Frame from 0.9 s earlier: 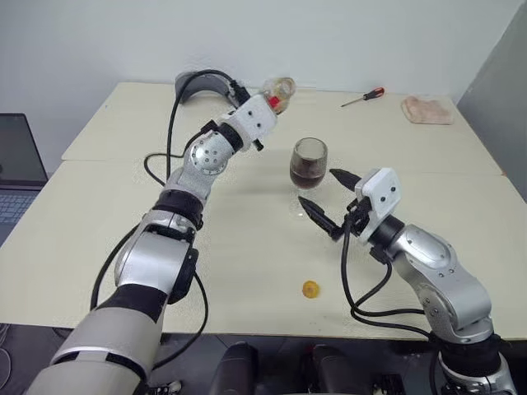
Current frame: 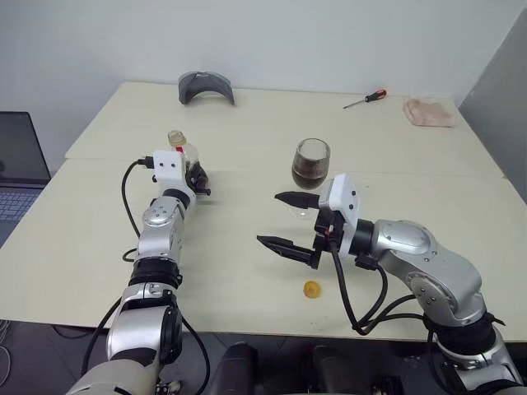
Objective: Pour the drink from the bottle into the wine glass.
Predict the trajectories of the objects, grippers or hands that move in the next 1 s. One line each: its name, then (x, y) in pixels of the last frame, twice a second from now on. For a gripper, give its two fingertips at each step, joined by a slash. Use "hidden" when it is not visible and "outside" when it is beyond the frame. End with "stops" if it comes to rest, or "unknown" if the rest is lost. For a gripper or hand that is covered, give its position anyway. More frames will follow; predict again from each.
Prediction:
left gripper: (176, 167)/(201, 166) (175, 167)/(204, 165) (164, 171)/(208, 172)
right gripper: (257, 236)/(274, 196) (259, 233)/(278, 196) (268, 234)/(287, 195)

